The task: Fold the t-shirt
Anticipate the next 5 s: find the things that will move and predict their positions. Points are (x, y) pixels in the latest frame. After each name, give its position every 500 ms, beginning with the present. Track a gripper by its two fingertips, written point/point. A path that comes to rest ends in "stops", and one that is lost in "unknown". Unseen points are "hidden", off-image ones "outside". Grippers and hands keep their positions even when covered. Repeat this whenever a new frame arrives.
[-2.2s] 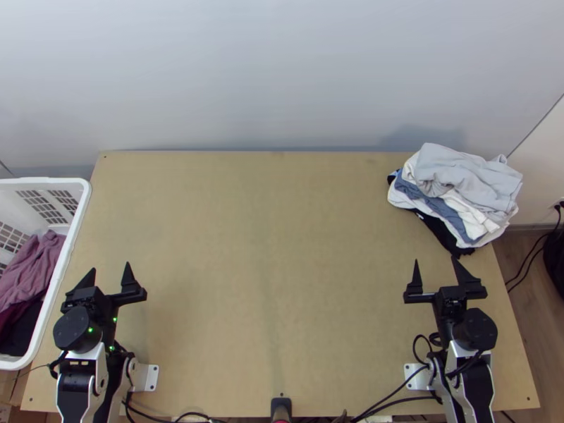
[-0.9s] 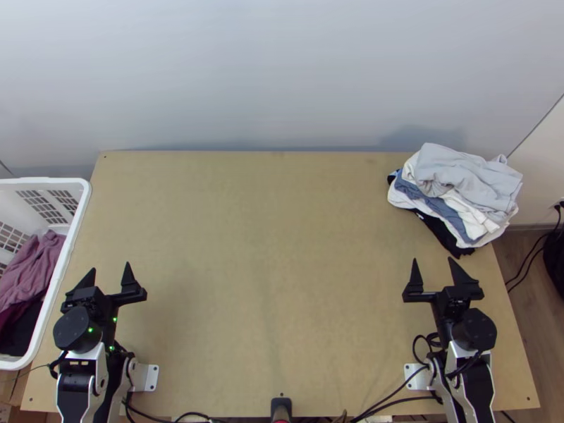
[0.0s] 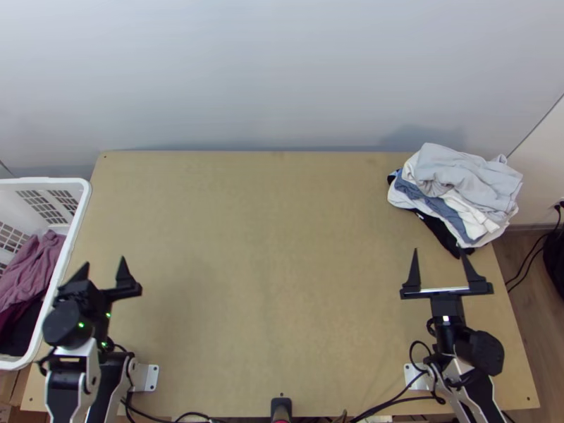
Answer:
mauve t-shirt: (26, 269) (26, 269) (26, 269) (26, 269) (26, 269) (25, 268) (23, 267) (21, 251) (97, 226) (174, 238) (246, 260)
robot's left gripper: (88, 261)/(125, 256) (30, 226)/(69, 211) outside outside outside/(10, 273) (10, 295)/(14, 290) outside outside (108, 175)/(108, 175) (250, 220)/(250, 220) (331, 259)/(341, 266)
robot's right gripper: (414, 247)/(460, 241) (424, 217)/(472, 213) (421, 194)/(467, 195) (417, 193)/(463, 193) (413, 194)/(457, 193) (412, 194)/(456, 192) (415, 187)/(460, 184) (423, 180)/(471, 176) (446, 182)/(498, 182) (463, 181)/(516, 185) (474, 188)/(525, 197)

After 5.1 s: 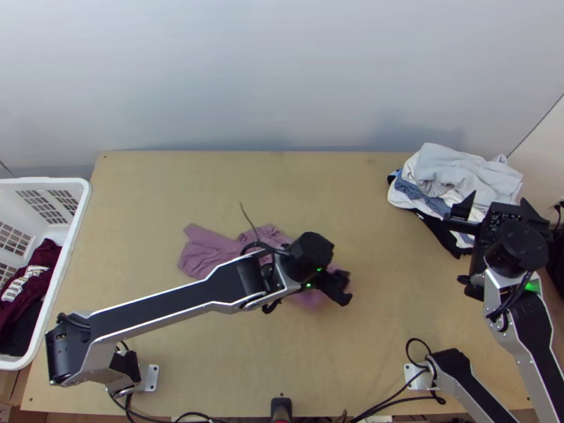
mauve t-shirt: (261, 264) (271, 272) (271, 272) (271, 272) (271, 272) (271, 272) (271, 272) (269, 263) (262, 224) (257, 196) (252, 167)
robot's left gripper: (329, 255)/(352, 272) (258, 212)/(291, 224) (184, 219)/(215, 218) (176, 238)/(203, 235) (181, 247)/(201, 244) (193, 244)/(193, 244) (190, 238)/(190, 238) (181, 226)/(181, 226) (138, 174)/(138, 174) (48, 113)/(48, 113) outside
robot's right gripper: (474, 189)/(524, 197) (422, 181)/(468, 181) (325, 208)/(358, 203) (298, 229)/(329, 221) (291, 233)/(321, 224) (266, 263)/(293, 248) (269, 259)/(293, 245) (286, 236)/(287, 235) (330, 159)/(331, 159) (421, 104)/(422, 104) (514, 97)/(515, 97)

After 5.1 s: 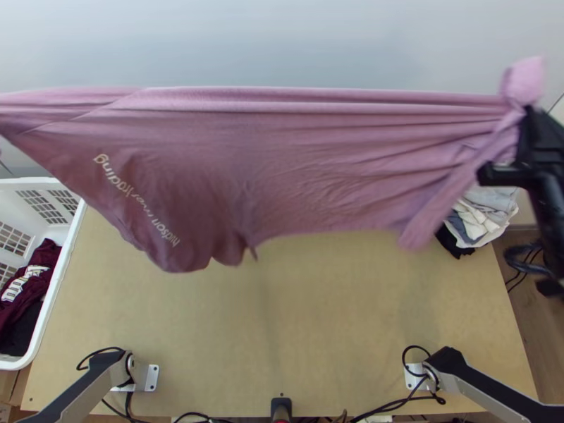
mauve t-shirt: (251, 161) (259, 185) (266, 208) (266, 219) (263, 224) (264, 228) (264, 228) (264, 229) (264, 229) (264, 228) (251, 208)
robot's left gripper: outside outside (95, 192)/(95, 192) (128, 210)/(128, 210) (139, 214)/(139, 214) (145, 216)/(145, 216) (144, 215)/(144, 215) (147, 218)/(147, 218) (149, 221)/(149, 221) (148, 217)/(148, 217) (123, 173)/(123, 173)
robot's right gripper: (537, 96)/(538, 97) outside (445, 121)/(446, 121) (371, 126)/(372, 126) (330, 133)/(343, 135) (307, 138)/(337, 140) (269, 241)/(299, 229) (264, 311)/(288, 288) (265, 314)/(285, 287) (271, 290)/(272, 287) (273, 217)/(273, 216)

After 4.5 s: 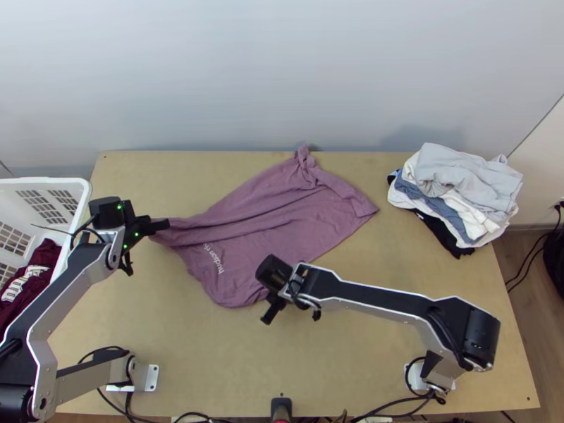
mauve t-shirt: (264, 228) (251, 208) (191, 191) (130, 174) (165, 203) (199, 232) (237, 248) (262, 251) (271, 252) stops
robot's left gripper: (148, 217)/(148, 217) (123, 173)/(123, 173) (7, 95)/(7, 95) outside outside (112, 72)/(112, 72) (248, 96)/(248, 96) (322, 133)/(322, 133) (328, 150)/(351, 158) (309, 133)/(342, 144) (275, 193)/(307, 208)
robot's right gripper: (271, 290)/(272, 287) (273, 217)/(273, 216) (273, 153)/(274, 152) (246, 133)/(247, 132) (246, 165)/(246, 164) (289, 201)/(290, 200) (355, 225)/(355, 225) (387, 246)/(387, 245) (405, 262)/(406, 262) (403, 253)/(404, 253) (402, 241)/(402, 241)

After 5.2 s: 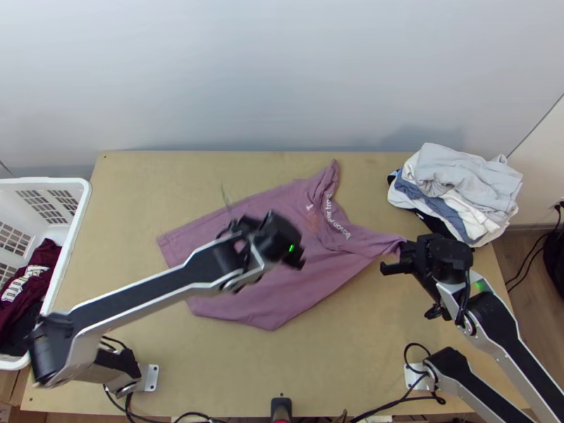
mauve t-shirt: (273, 250) (273, 249) (273, 248) (274, 244) (276, 236) (276, 231) (275, 229) (275, 228) (275, 228) (275, 227) (275, 214)
robot's left gripper: (262, 223)/(292, 240) (242, 286)/(265, 310) (241, 302)/(260, 325) (256, 304)/(257, 305) (256, 260)/(256, 260) (236, 223)/(254, 227) (231, 216)/(256, 221) (241, 244)/(266, 257) (237, 242)/(258, 253) (247, 237)/(248, 237) (214, 203)/(214, 203)
robot's right gripper: (401, 239)/(401, 239) (402, 237)/(403, 237) (409, 235)/(409, 235) (406, 234)/(407, 234) (400, 233)/(401, 233) (394, 233)/(394, 233) (391, 234)/(391, 234) (390, 233)/(391, 233) (391, 234)/(392, 234) (392, 235)/(393, 235) (402, 210)/(402, 210)

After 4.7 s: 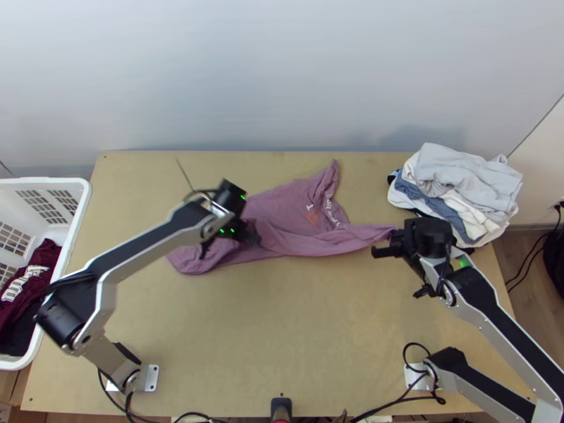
mauve t-shirt: (276, 226) (275, 206) (292, 202) (304, 248) (301, 277) (296, 276) (292, 275) (280, 260) (273, 252) stops
robot's left gripper: (239, 228)/(239, 228) (195, 186)/(195, 186) (149, 164)/(149, 164) (76, 200)/(76, 200) (87, 256)/(87, 256) (160, 263)/(160, 263) (181, 227)/(181, 227) (184, 196)/(184, 196) (182, 184)/(194, 182) (178, 185)/(201, 180) (182, 204)/(204, 201)
robot's right gripper: (394, 228)/(395, 228) (413, 199)/(414, 199) (476, 179)/(477, 179) outside (555, 234)/(556, 234) (457, 228)/(458, 227) (400, 189)/(401, 189) (365, 166)/(366, 166) (356, 166)/(356, 166) (353, 164)/(354, 164) (354, 161)/(354, 161)

